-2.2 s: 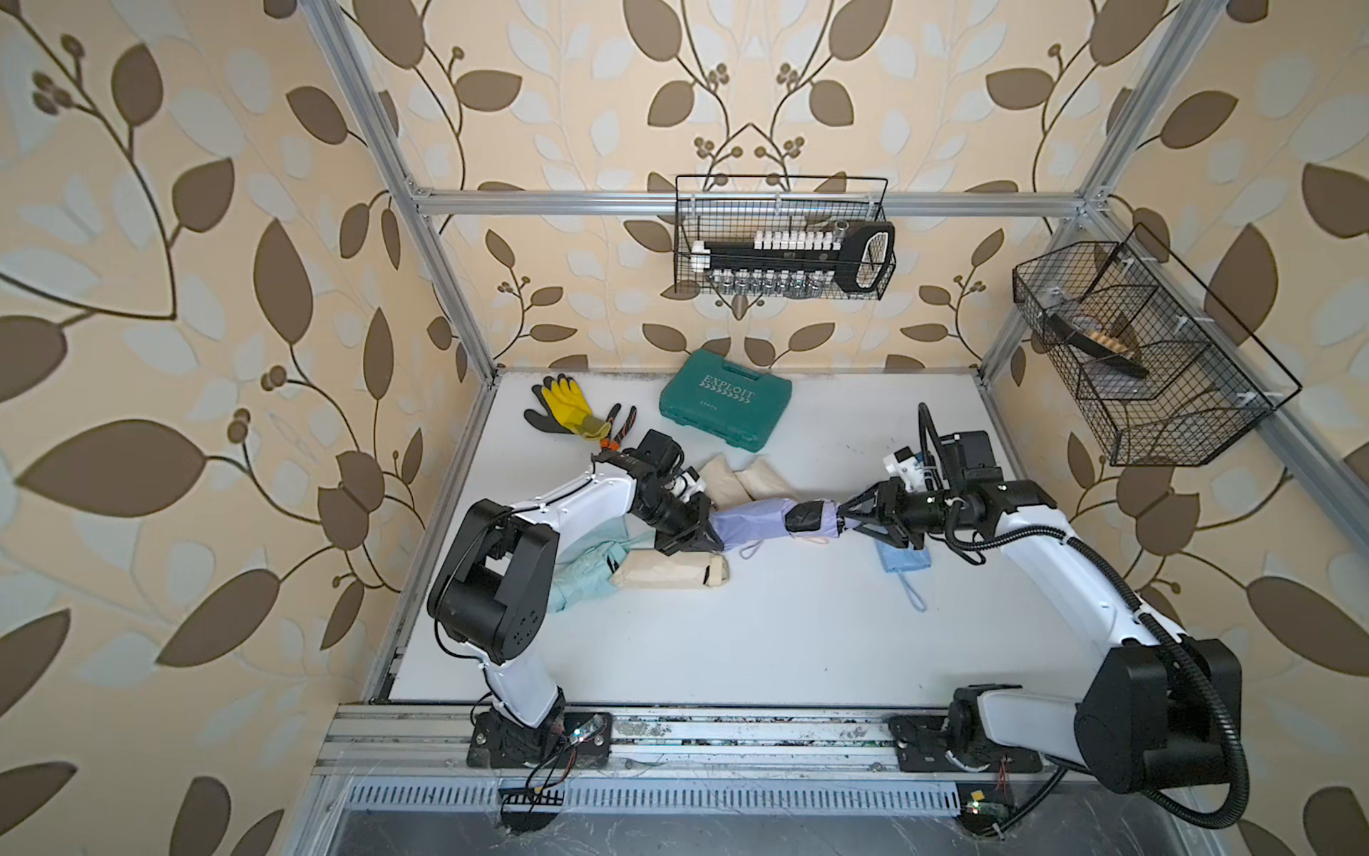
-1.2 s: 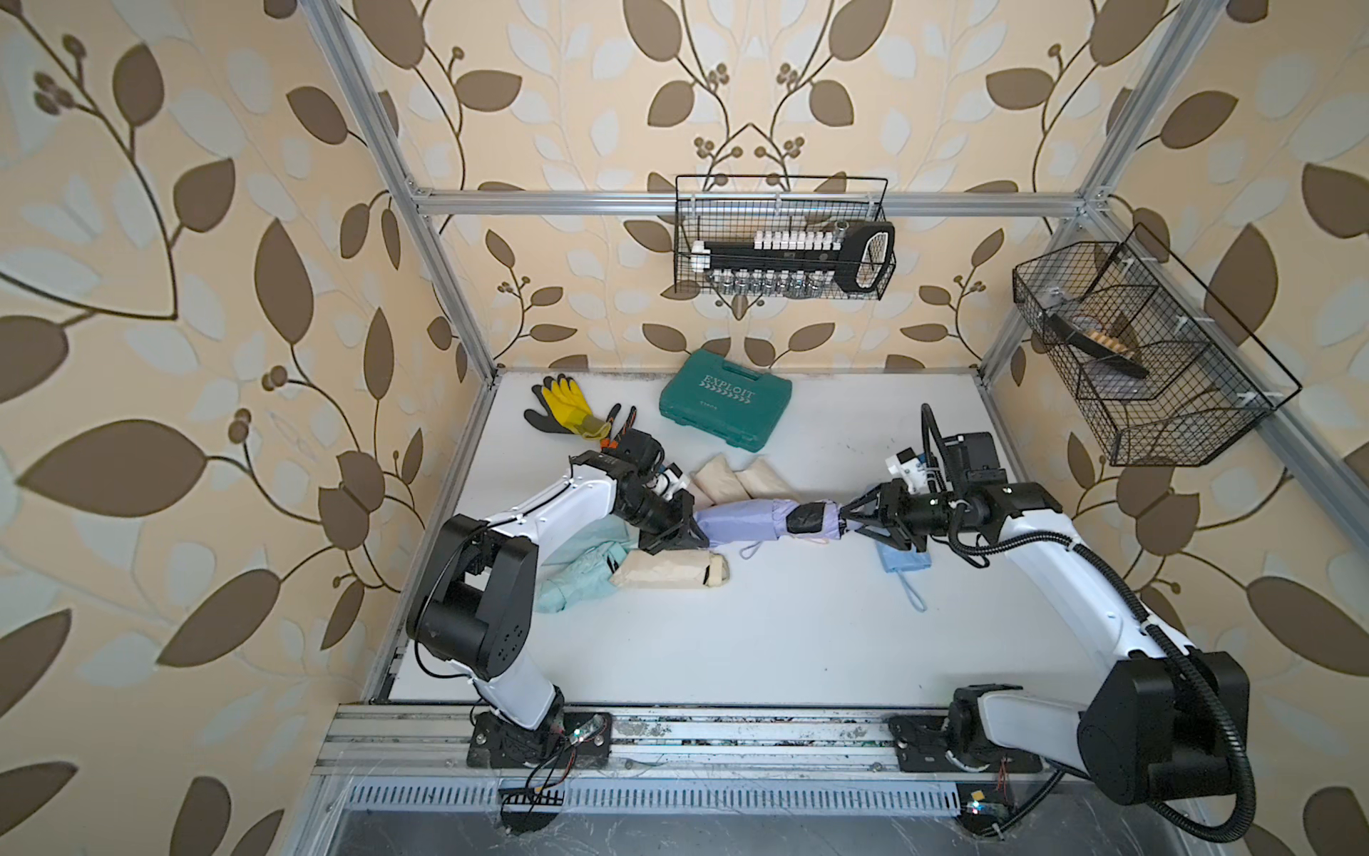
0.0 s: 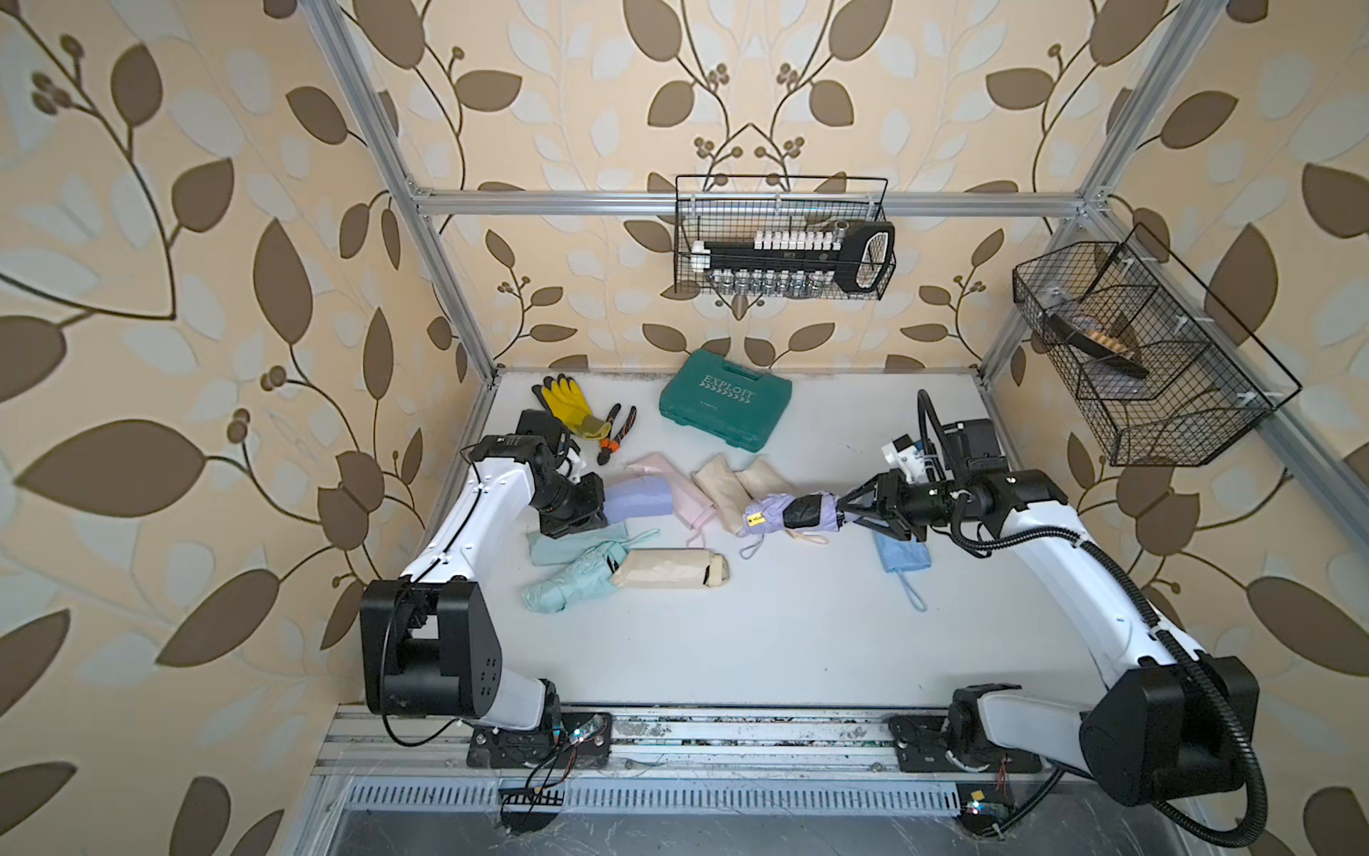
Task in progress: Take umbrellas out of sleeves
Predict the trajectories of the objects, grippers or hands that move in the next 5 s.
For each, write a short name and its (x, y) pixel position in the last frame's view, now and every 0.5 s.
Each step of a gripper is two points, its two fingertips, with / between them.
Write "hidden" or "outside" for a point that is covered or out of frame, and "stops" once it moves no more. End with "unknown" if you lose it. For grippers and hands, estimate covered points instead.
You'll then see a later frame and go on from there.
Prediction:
purple umbrella: (791, 514) (768, 515) (747, 517) (698, 511) (631, 499) (601, 494) stops
purple sleeve: (635, 496) (621, 496) (614, 498) (608, 500) (601, 503) (593, 503) stops
robot's left gripper: (604, 525)/(604, 524) (569, 529)/(569, 529) (556, 536)/(576, 529) (531, 521)/(580, 500) (564, 503)/(599, 465) (582, 502)/(613, 463) (587, 503)/(618, 465) (586, 498)/(617, 461) (610, 523)/(644, 489) (607, 583)/(644, 554) (607, 592)/(640, 569)
robot's right gripper: (840, 505)/(852, 517) (808, 506)/(821, 516) (789, 505)/(801, 516) (747, 484)/(759, 494) (673, 479)/(686, 489) (637, 480)/(651, 490) (627, 483)/(646, 498) (641, 459)/(665, 478) (761, 494)/(784, 512) (743, 589)/(762, 601) (735, 592)/(752, 604)

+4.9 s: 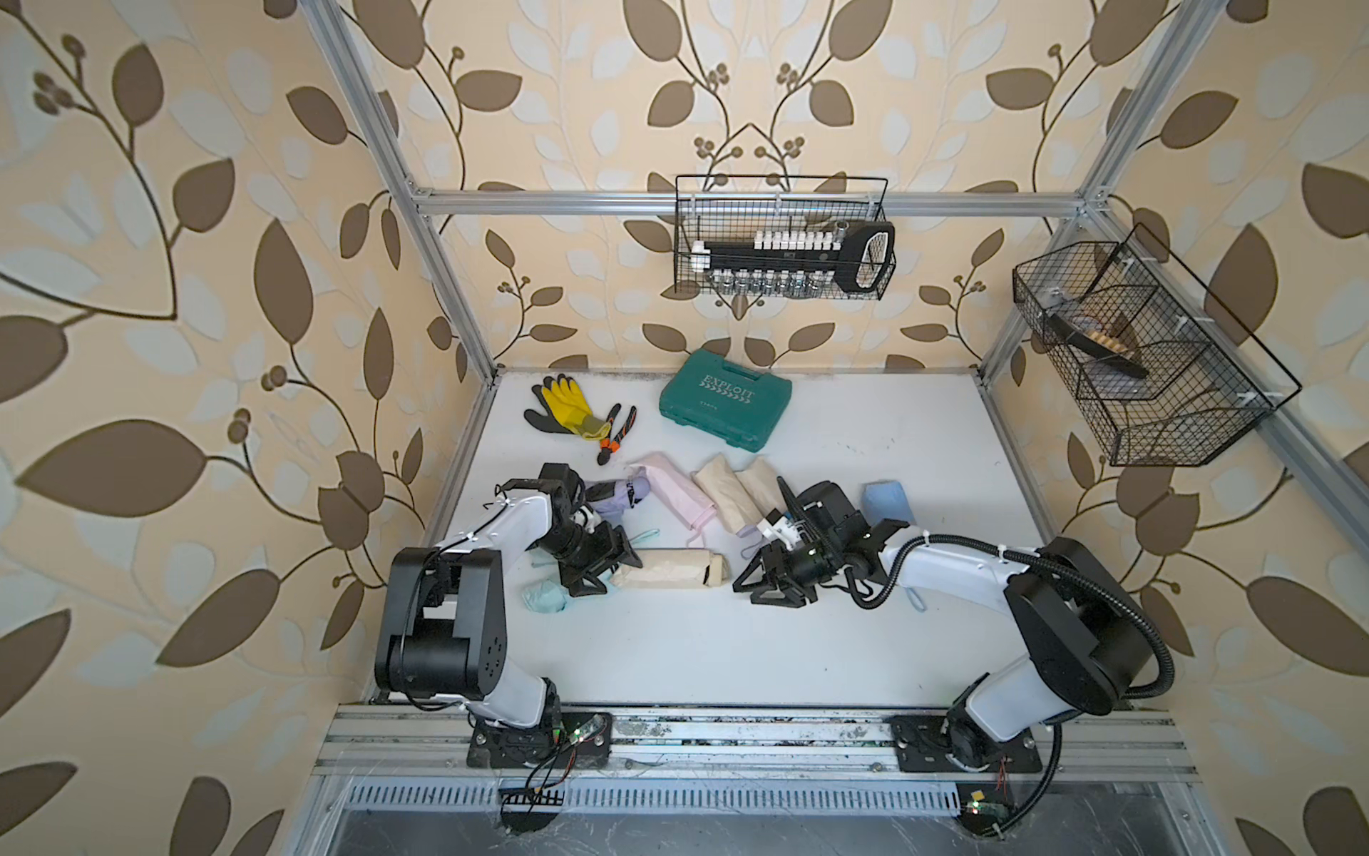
beige umbrella: (678, 569) (678, 569) (680, 569) (684, 567) (688, 565) (691, 562) (722, 546) (796, 509) (781, 518) (779, 537) (767, 561)
beige sleeve: (663, 569) (663, 569) (666, 569) (672, 567) (675, 565) (678, 564) (681, 555) (682, 535) (682, 558) (693, 577) (692, 591)
robot's left gripper: (607, 591)/(640, 567) (609, 583)/(641, 560) (623, 576)/(644, 559) (640, 565)/(642, 563) (644, 566)/(644, 565) (647, 566)/(647, 566) (649, 541)/(649, 540) (647, 539)/(647, 539) (647, 565)/(648, 564) (657, 575)/(658, 574) (645, 596)/(671, 572)
robot's right gripper: (735, 588)/(751, 600) (729, 594)/(745, 606) (719, 582)/(735, 594) (729, 569)/(744, 583) (719, 563)/(732, 575) (716, 562)/(723, 568) (749, 531)/(756, 538) (830, 509)/(835, 517) (817, 520)/(821, 527) (813, 534)/(818, 541) (807, 556)/(812, 563)

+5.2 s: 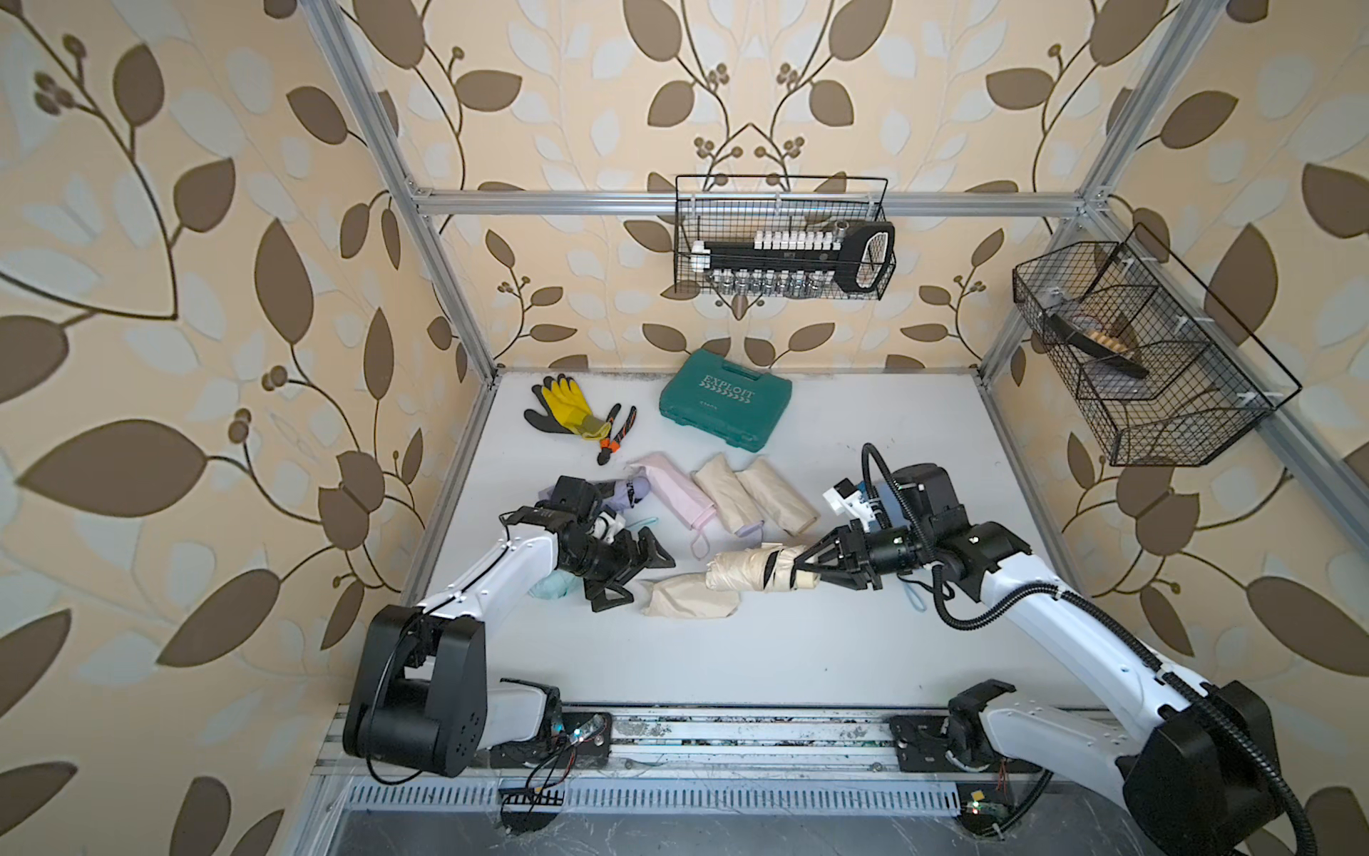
beige umbrella: (762, 569) (724, 616) (698, 641) stops
robot's left gripper: (634, 598)/(672, 565) (621, 580)/(662, 550) (619, 582)/(661, 552) (619, 583)/(661, 553) (620, 583)/(661, 553) (620, 586)/(662, 555) (622, 586)/(663, 556) (623, 579)/(664, 551) (638, 539)/(676, 511) (649, 467)/(683, 439) (649, 443)/(685, 428)
robot's right gripper: (797, 565)/(802, 571) (741, 630)/(749, 635) (723, 629)/(732, 634) (716, 629)/(724, 633) (727, 631)/(739, 637) (736, 622)/(755, 632) (748, 615)/(772, 628) (756, 589)/(785, 602) (765, 560)/(792, 575) (766, 557)/(792, 572) (772, 537)/(796, 555)

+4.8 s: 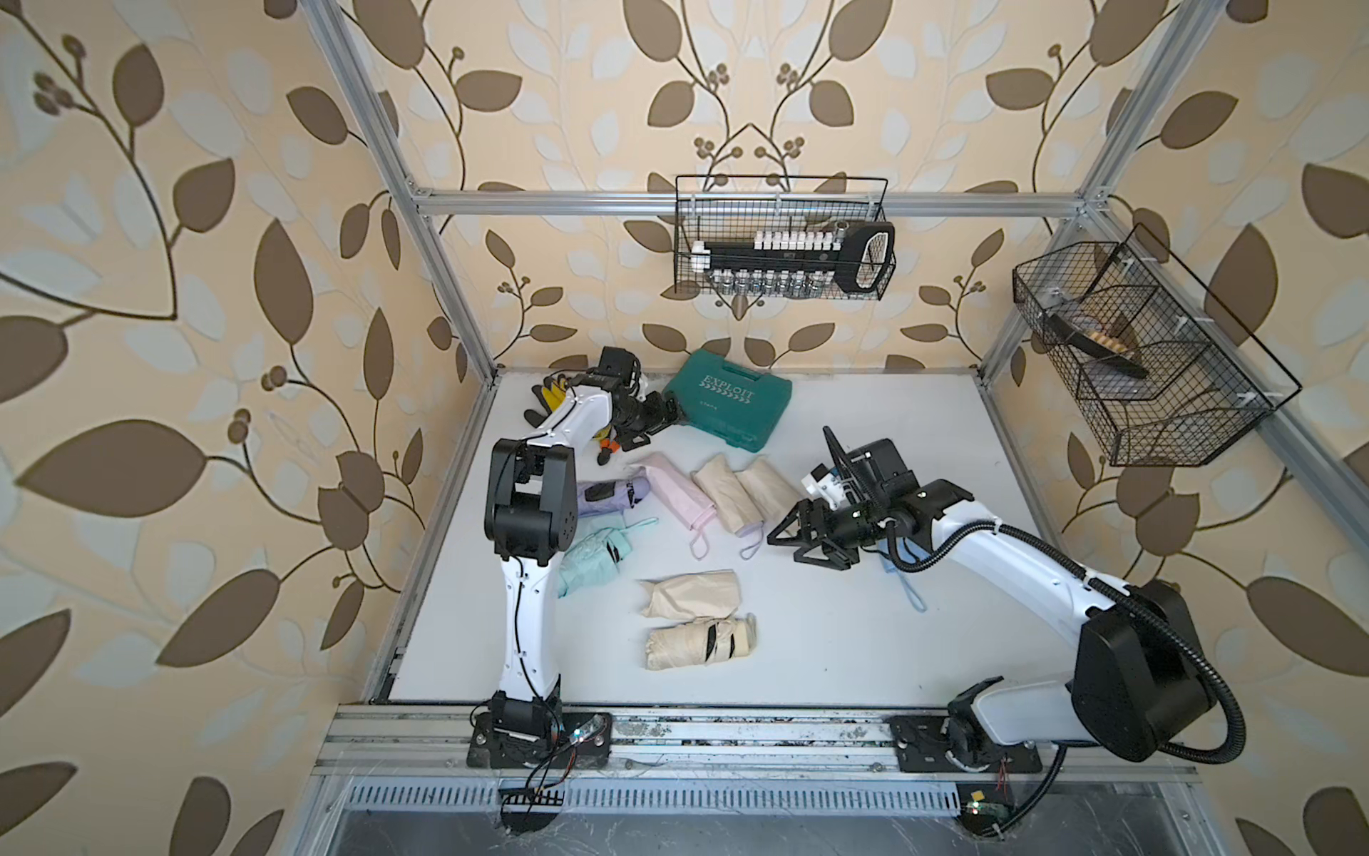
pink umbrella: (680, 494) (680, 494) (693, 514) (706, 533) (712, 541) (717, 546) (720, 548) (729, 546) (736, 534) stops
pink sleeve: (674, 488) (676, 490) (688, 510) (699, 529) (705, 537) (708, 542) (712, 544) (722, 542) (727, 533) stops
robot's left gripper: (651, 440)/(687, 419) (649, 466)/(677, 457) (658, 497)/(680, 489) (675, 514)/(701, 502) (673, 519)/(697, 508) (682, 524)/(694, 517) (683, 527)/(698, 517) (699, 522)/(702, 519) stops
robot's right gripper: (769, 541)/(794, 558) (770, 533)/(793, 551) (762, 534)/(785, 552) (741, 563)/(762, 580) (742, 566)/(759, 582) (742, 565)/(757, 578) (744, 561)/(757, 574) (749, 553)/(760, 565) (762, 521)/(769, 531) stops

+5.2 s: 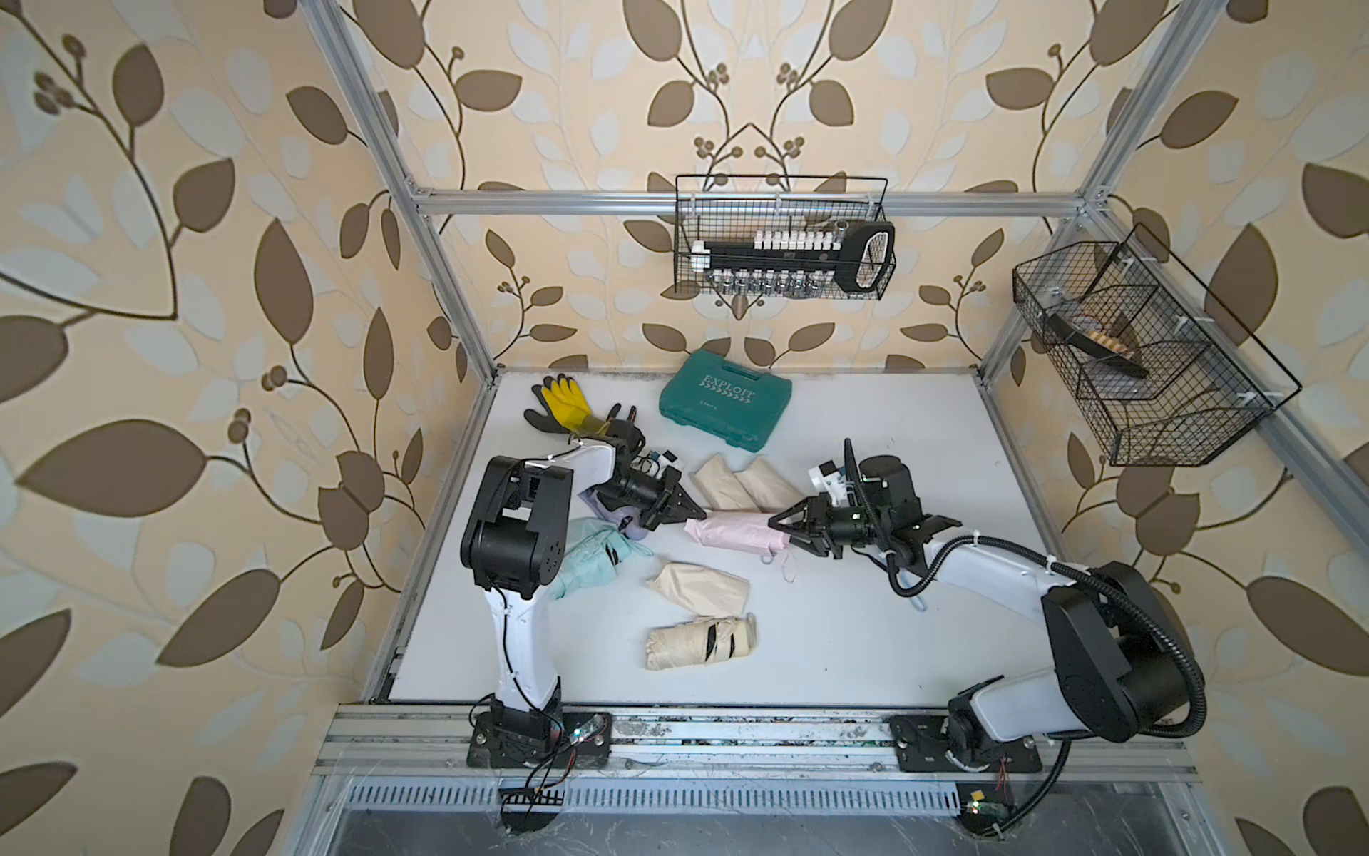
pink umbrella: (742, 533) (743, 535) (744, 537) (744, 539) (755, 540) (774, 546) (792, 554) (791, 542) (769, 523) (736, 516) (734, 525)
pink sleeve: (732, 531) (726, 531) (721, 532) (717, 533) (717, 533) (712, 539) (697, 547) (700, 551) stops
robot's left gripper: (704, 517)/(704, 516) (701, 518)/(701, 517) (696, 516)/(697, 515) (687, 511)/(687, 511) (687, 511)/(687, 510) (686, 519)/(687, 519) (667, 527)/(668, 527) (672, 530)/(673, 529) (679, 536)/(679, 535) stops
robot's right gripper: (770, 523)/(777, 533) (771, 525)/(776, 533) (776, 533)/(782, 541) (779, 535)/(784, 542) (790, 538)/(795, 545) (811, 545)/(816, 552) (832, 559)/(837, 567) (831, 532)/(837, 540) (800, 517)/(805, 525) (764, 505)/(770, 513) (756, 530)/(761, 538)

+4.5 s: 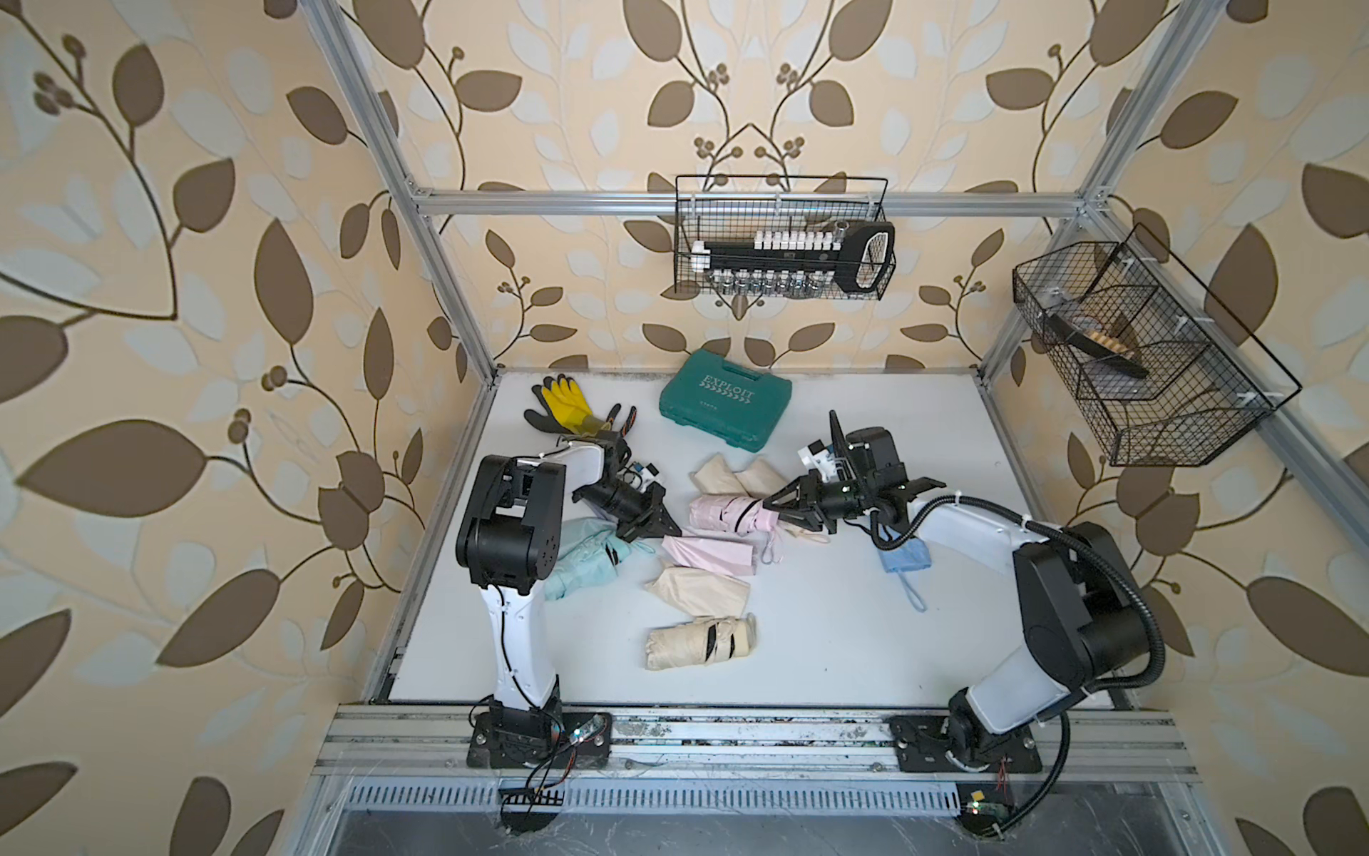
robot's left gripper: (680, 536)/(681, 536) (680, 540)/(681, 539) (677, 544)/(684, 539) (664, 542)/(689, 525) (661, 535)/(688, 518) (660, 532)/(687, 515) (656, 532)/(685, 514) (658, 522)/(688, 504) (667, 514)/(695, 493) (672, 495)/(699, 474) (676, 473)/(702, 453)
robot's right gripper: (765, 505)/(771, 512) (755, 527)/(760, 534) (760, 546)/(766, 553) (764, 542)/(770, 547) (757, 553)/(764, 558) (747, 555)/(754, 560) (752, 552)/(772, 563) (778, 521)/(801, 536) (788, 539)/(810, 556) (782, 545)/(803, 563) (771, 530)/(790, 550)

